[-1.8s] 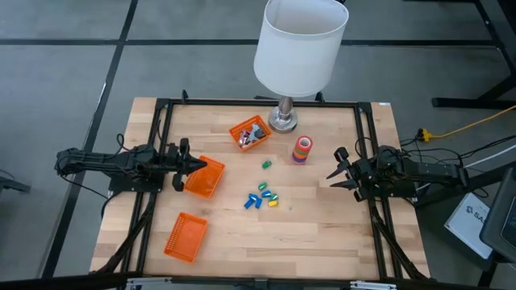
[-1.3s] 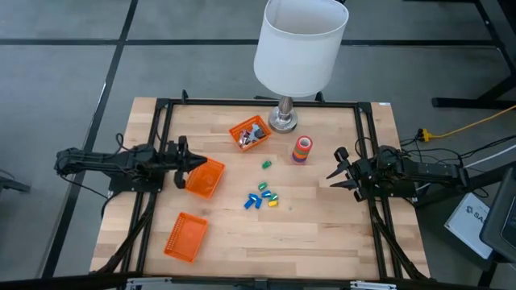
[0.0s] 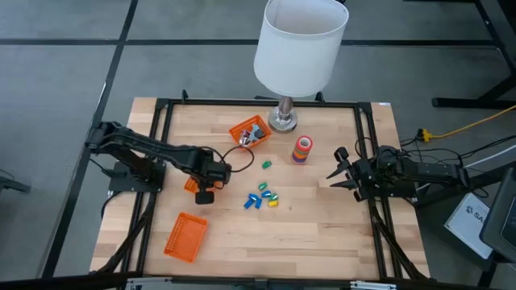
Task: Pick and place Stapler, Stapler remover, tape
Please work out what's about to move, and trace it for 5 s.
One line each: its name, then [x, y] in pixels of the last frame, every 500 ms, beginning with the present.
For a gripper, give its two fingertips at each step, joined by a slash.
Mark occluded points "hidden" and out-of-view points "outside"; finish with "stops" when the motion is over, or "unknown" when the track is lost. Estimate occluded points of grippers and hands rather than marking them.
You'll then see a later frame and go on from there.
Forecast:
orange plastic basket: [204, 177] [206, 178] [215, 178] [229, 179] [243, 179] stops
robot's left gripper: [210, 182]/[210, 183] [207, 186]/[207, 186] [226, 191]/[226, 191] [249, 184]/[249, 184] [265, 169]/[265, 169] [279, 153]/[279, 158] [293, 144]/[294, 153] [309, 143]/[310, 152] [305, 142]/[306, 150] [302, 144]/[303, 152] [301, 148]/[301, 152]

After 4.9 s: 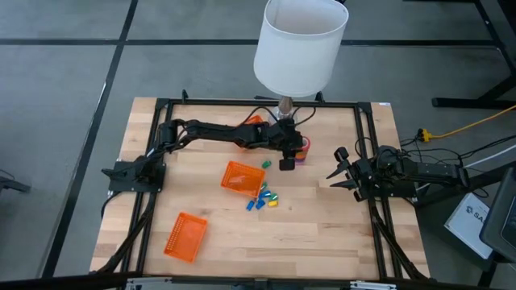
red tape roll: [302, 143] [302, 143] [304, 142] [296, 143] [278, 147] [259, 156] hidden hidden hidden hidden hidden
robot's left gripper: [301, 146]/[301, 152] [303, 149]/[303, 150] [306, 145]/[306, 147] [302, 148]/[302, 149] [278, 153]/[278, 154] [261, 160]/[261, 162] [252, 168]/[252, 170] [243, 170]/[244, 171] [242, 170]/[243, 172] [242, 170]/[243, 172] [241, 175]/[242, 176]

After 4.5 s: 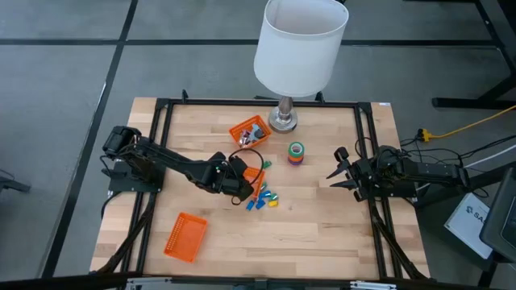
robot's left gripper: [242, 170]/[243, 172] [241, 175]/[242, 176] [241, 175]/[242, 177] [241, 173]/[243, 175] [245, 168]/[248, 173] [257, 167]/[259, 172] [277, 167]/[277, 173] [283, 145]/[283, 151] [286, 136]/[286, 142] [291, 138]/[291, 146] [291, 145]/[291, 153]

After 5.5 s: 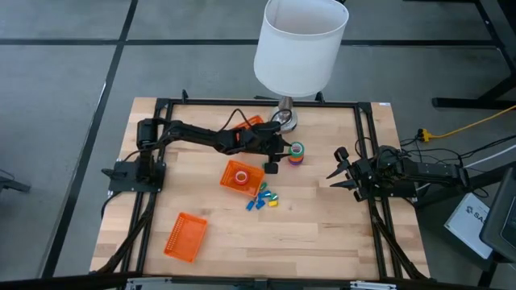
green tape roll: [297, 149] [297, 149] [297, 149] [297, 149] [295, 149] [282, 150] [270, 150] [257, 156] [246, 170] [242, 174] [242, 174]
robot's left gripper: [292, 146]/[292, 153] [295, 151]/[294, 158] [298, 151]/[297, 158] [298, 153]/[297, 156] [300, 153]/[300, 155] [302, 147]/[301, 149] [280, 153]/[280, 155] [256, 160]/[256, 162] [249, 175]/[249, 177] stops

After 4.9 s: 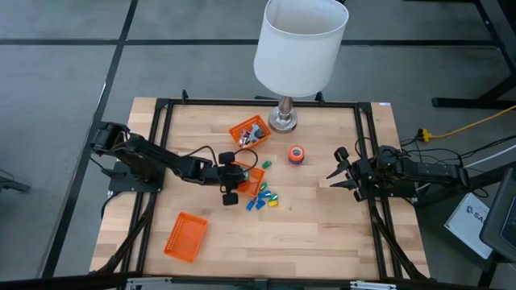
robot's left gripper: [246, 179]/[246, 181] [248, 180]/[248, 182] [248, 178]/[248, 181] [245, 179]/[245, 181] [245, 176]/[246, 182] [252, 168]/[252, 174] [263, 149]/[264, 156] [270, 136]/[271, 143] [275, 134]/[277, 145] [295, 138]/[296, 149] [298, 152]/[298, 162]

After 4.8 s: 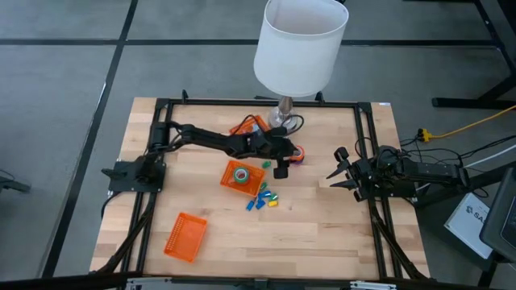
robot's left gripper: [298, 149]/[298, 160] [299, 154]/[299, 164] [299, 150]/[299, 160] [298, 147]/[299, 157] [299, 153]/[299, 162] [298, 152]/[298, 161] [296, 151]/[296, 160] [296, 156]/[296, 161] [297, 157]/[296, 159] [300, 153]/[300, 154] [299, 147]/[299, 149]

